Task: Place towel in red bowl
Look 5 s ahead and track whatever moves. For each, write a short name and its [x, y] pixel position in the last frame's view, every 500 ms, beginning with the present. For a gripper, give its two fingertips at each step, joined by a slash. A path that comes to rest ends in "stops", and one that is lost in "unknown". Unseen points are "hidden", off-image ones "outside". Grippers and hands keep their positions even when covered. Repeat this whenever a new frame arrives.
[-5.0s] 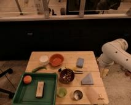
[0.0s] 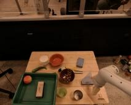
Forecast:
robot's right gripper: [92, 93]/[89, 78] [92, 94]/[89, 79] [91, 92]/[87, 77] [89, 88]/[85, 74] [86, 85]/[83, 72] [86, 86]/[84, 75] [85, 81]/[85, 78] [86, 79]/[86, 78] [87, 80]/[86, 76] [88, 85]/[86, 72] [89, 85]/[86, 72]

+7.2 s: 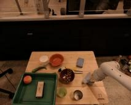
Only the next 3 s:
grey folded towel: [88, 79] [86, 76] [83, 74] [81, 71] [79, 68] [76, 66] [75, 64]
robot's right gripper: [90, 80]/[90, 79] [89, 78]/[89, 77] [89, 76]/[89, 75] [87, 74]/[87, 73] [83, 70]/[83, 69] [78, 66]/[78, 65] [75, 64]/[75, 63]

